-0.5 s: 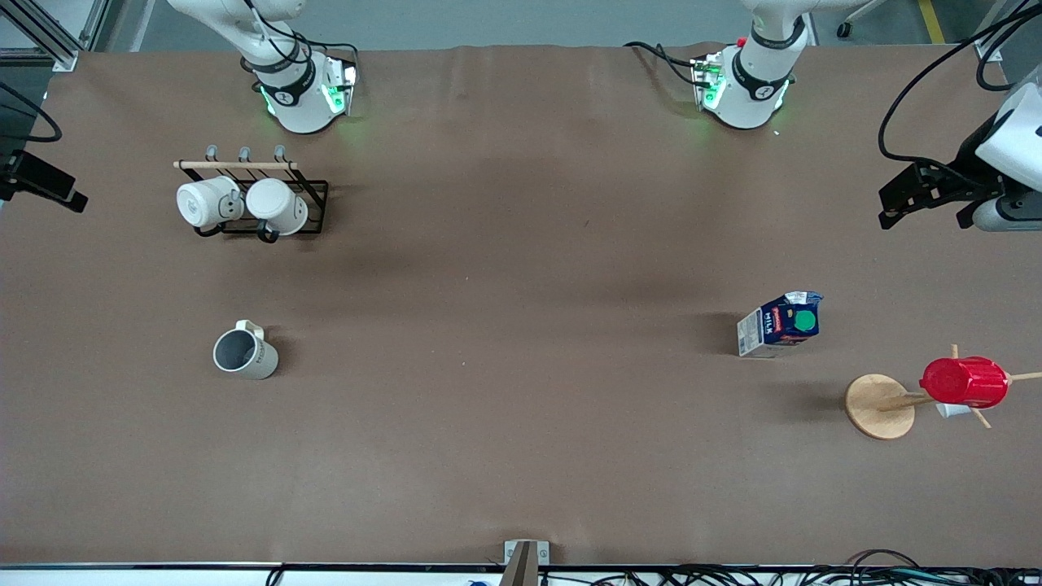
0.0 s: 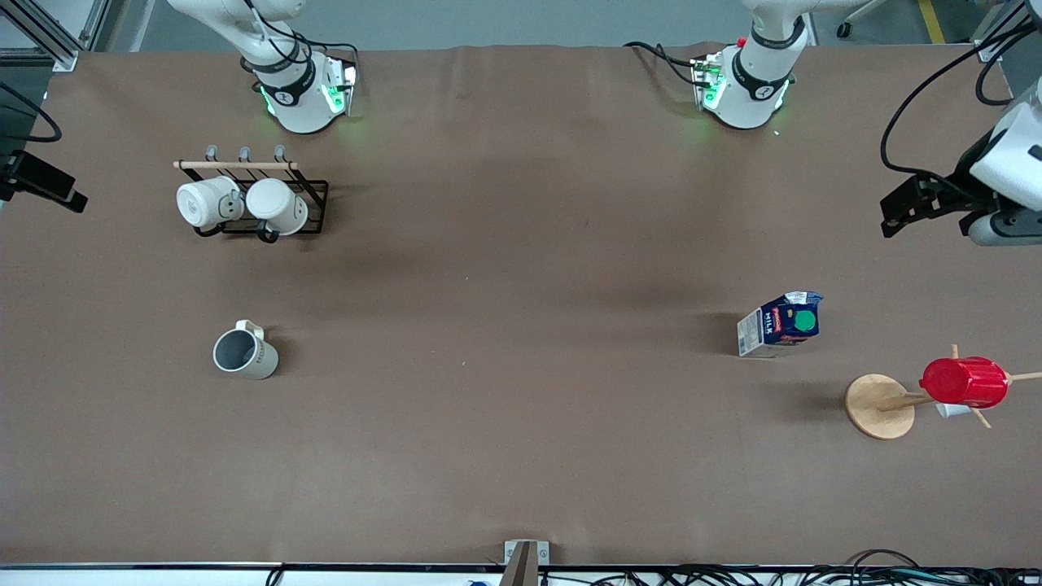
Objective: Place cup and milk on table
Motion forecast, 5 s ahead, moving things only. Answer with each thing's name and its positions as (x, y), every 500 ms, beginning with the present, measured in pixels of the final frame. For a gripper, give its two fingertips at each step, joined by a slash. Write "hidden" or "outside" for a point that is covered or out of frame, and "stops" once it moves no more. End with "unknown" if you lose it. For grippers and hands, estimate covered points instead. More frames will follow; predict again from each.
light grey mug: (246, 352) (246, 352) (246, 352) (246, 352) (246, 352) (246, 352) (274, 345) (345, 327) (457, 300) (511, 292) (518, 292)
blue and white milk carton: (778, 326) (778, 326) (778, 326) (778, 326) (778, 326) (781, 329) (782, 330) (780, 329) (756, 327) (711, 318) (664, 308)
robot's left gripper: (885, 235)/(955, 234) (836, 297)/(897, 298) (791, 315)/(844, 317) (774, 318)/(822, 321) (773, 322)/(809, 324) (780, 328)/(798, 329) (785, 322)/(805, 324) (784, 321)/(805, 323) (763, 317)/(784, 321) (714, 307)/(734, 311) (676, 296)/(696, 299)
robot's right gripper: (18, 195)/(83, 206) (42, 206)/(105, 216) (132, 301)/(185, 302) (183, 346)/(230, 340) (199, 350)/(244, 342) (212, 357)/(248, 351) (229, 351)/(231, 351) (312, 330)/(314, 330) (442, 295)/(444, 295) (496, 288)/(497, 288) (498, 289)/(500, 289)

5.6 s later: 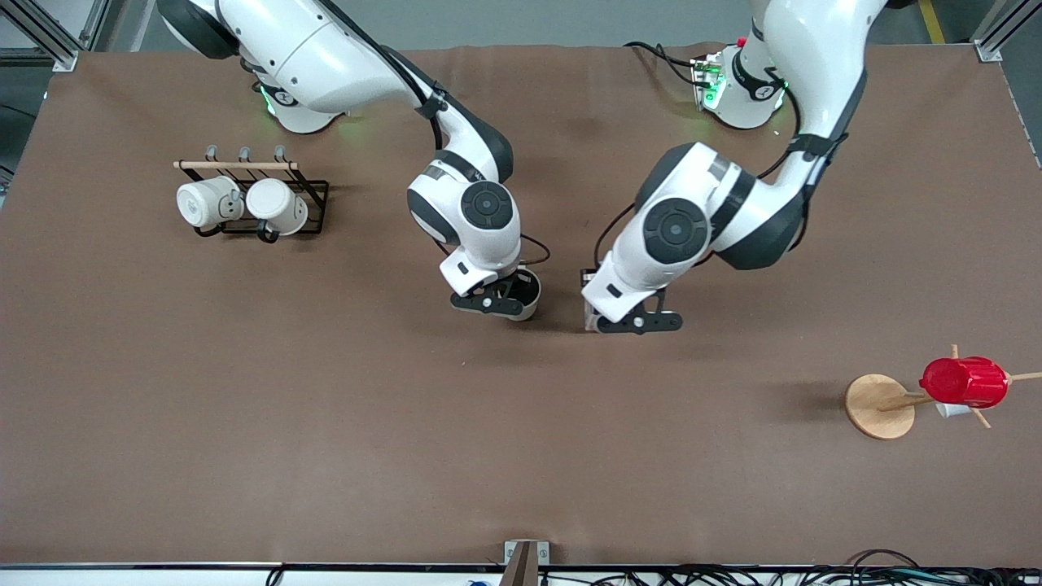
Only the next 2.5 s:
blue and white milk carton: (607, 298) hidden (560, 293) stops
robot's left gripper: (602, 292)/(621, 291) (561, 282)/(580, 281) (547, 286)/(565, 285) (533, 285)/(574, 283) (636, 286)/(695, 285) (843, 257)/(915, 258)
robot's right gripper: (498, 291)/(501, 292) (451, 290)/(486, 298) (287, 290)/(342, 307) (90, 242)/(153, 265) (1, 202)/(73, 214) (10, 203)/(81, 215)

